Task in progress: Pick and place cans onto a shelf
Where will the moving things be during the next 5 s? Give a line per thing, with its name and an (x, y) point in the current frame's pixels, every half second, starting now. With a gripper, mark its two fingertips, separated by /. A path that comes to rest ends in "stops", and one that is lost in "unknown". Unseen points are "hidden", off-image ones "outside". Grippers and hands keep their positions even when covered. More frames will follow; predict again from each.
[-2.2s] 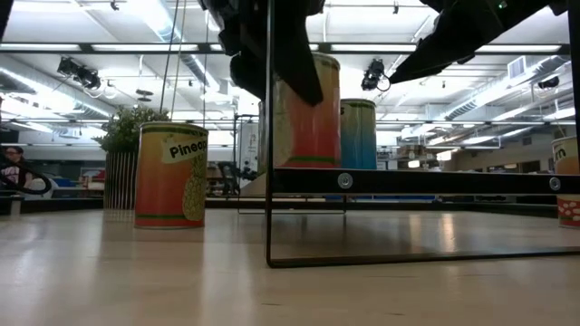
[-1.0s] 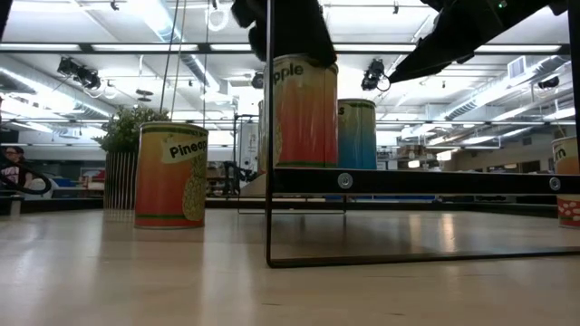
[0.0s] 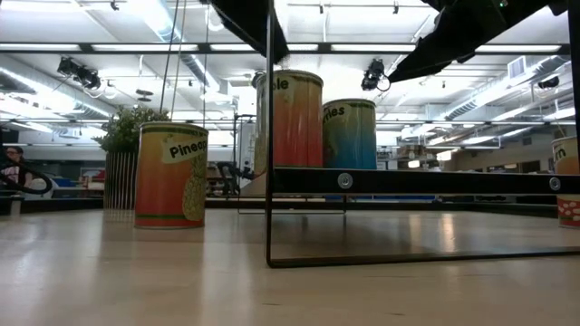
pineapple can: (171, 176) (171, 176) (171, 176) (178, 177) (179, 177) (190, 72) (312, 4) (407, 43) (405, 94) (388, 122) (378, 127)
robot's left gripper: (283, 64)/(291, 58) (156, 109)/(146, 99) (113, 182)/(109, 178) (175, 183)/(181, 175) (185, 176)/(190, 169) (196, 87)/(195, 62) (303, 3)/outside (400, 49)/(424, 16) (400, 91)/(427, 62) (388, 78)/(411, 72) (363, 52)/(383, 47)
robot's right gripper: (397, 70)/(389, 79) (397, 70)/(389, 79) (397, 70)/(389, 79) (397, 70)/(389, 79) (397, 70)/(389, 79) (408, 40)/(397, 56) (417, 41)/(404, 58) (419, 41)/(406, 57) (420, 42)/(407, 58) (420, 41)/(407, 58) (418, 46)/(407, 63)

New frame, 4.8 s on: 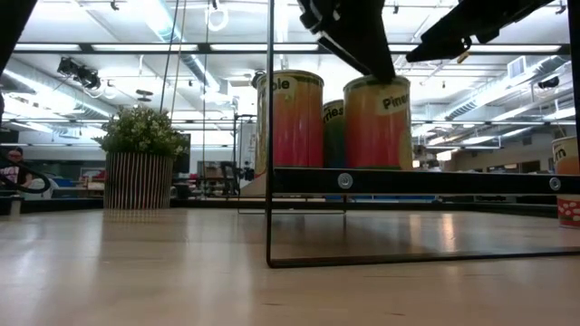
corn can: (573, 182) (573, 182) (573, 182) (573, 182) (575, 181) (577, 181) (525, 117) (491, 78) (476, 70) (464, 67) (462, 65)
robot's left gripper: (375, 73)/(395, 76) (328, 40)/(341, 31) (322, 45)/(333, 39) (317, 46)/(320, 43) (312, 33)/(308, 29) (289, 30)/(285, 20) outside stops
robot's right gripper: (420, 41)/(407, 58) (436, 74)/(417, 88) (502, 131)/(482, 139) (570, 151)/(541, 154) outside/(578, 164) outside (536, 94)/(506, 115) (510, 55)/(460, 87) (504, 36)/(444, 77) (492, 32)/(430, 76) (505, 39)/(422, 71)

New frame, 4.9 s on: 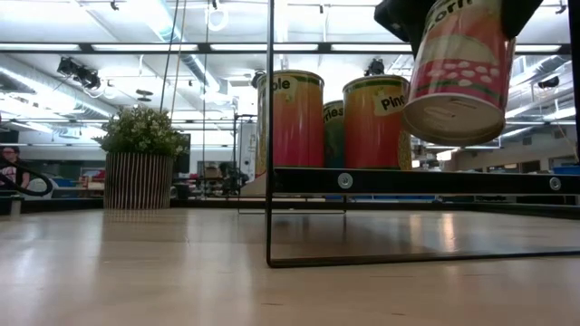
corn can: (462, 65) (463, 66) (456, 65) (461, 78) (445, 87) (418, 92) (421, 93) (418, 97) (417, 101) (413, 102) (410, 102)
robot's left gripper: outside outside outside outside outside outside outside outside outside outside (270, 22)/outside
robot's right gripper: (504, 36)/(424, 72) (514, 48)/(419, 61) (502, 60)/(413, 51) (510, 85)/(419, 71) (516, 78)/(409, 71) (466, 81)/(374, 63) (471, 78)/(377, 65) (467, 76)/(375, 68) (470, 78)/(371, 68) (458, 36)/(367, 28) outside/(419, 28)

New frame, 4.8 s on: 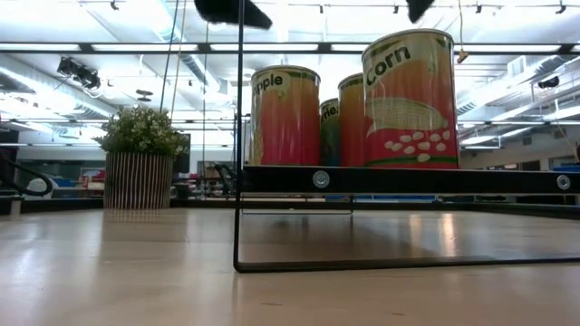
pineapple can: (285, 120) (290, 120) (296, 121) (301, 121) (307, 121) (314, 121) stops
robot's left gripper: (272, 20)/outside (245, 66)/(238, 31) (237, 111)/(235, 79) (254, 132)/(261, 115) (269, 131)/(274, 113) (255, 105)/(255, 83) (216, 88)/(215, 62) (177, 81)/(179, 60) (161, 51)/(155, 29) (155, 47)/(142, 23) (157, 58)/(144, 32)
robot's right gripper: outside/(410, 19) outside/(418, 28) outside/(423, 12) outside/(438, 3) outside outside/(450, 8) outside/(452, 33) (490, 18)/(451, 44) (484, 20)/(449, 42) (459, 45)/(439, 67) (462, 33)/(441, 60)

